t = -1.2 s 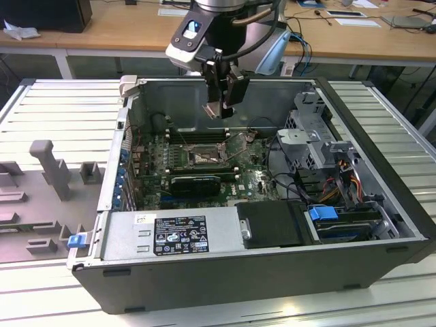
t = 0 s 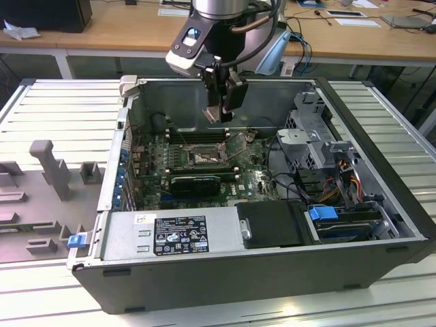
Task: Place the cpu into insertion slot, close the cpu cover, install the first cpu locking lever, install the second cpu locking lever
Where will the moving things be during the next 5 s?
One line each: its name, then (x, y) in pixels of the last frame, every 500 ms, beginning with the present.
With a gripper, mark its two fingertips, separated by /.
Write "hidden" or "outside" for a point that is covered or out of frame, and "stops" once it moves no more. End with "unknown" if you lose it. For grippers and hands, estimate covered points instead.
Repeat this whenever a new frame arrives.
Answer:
silver CPU chip: (219, 113) (219, 114) (219, 116) (219, 118) (219, 119) (219, 120) (219, 122) stops
gripper: (225, 122)/(215, 109) (224, 124)/(215, 110) (224, 125)/(214, 112) (224, 127)/(215, 113) (223, 128)/(215, 114) (223, 130)/(215, 116) (222, 132)/(216, 118) stops

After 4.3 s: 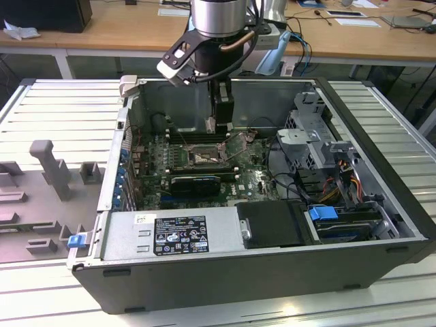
silver CPU chip: (219, 125) (219, 125) (219, 127) (218, 130) (218, 132) (217, 133) (216, 134) (215, 135) (214, 136) (212, 138) (210, 142)
gripper: (221, 134)/(218, 119) (220, 134)/(218, 120) (219, 136)/(218, 121) (218, 139)/(217, 125) (218, 141)/(216, 126) (218, 142)/(216, 127) (218, 143)/(216, 128) (217, 144)/(215, 130) (215, 145)/(213, 130) (214, 146)/(212, 131) (210, 151)/(209, 137)

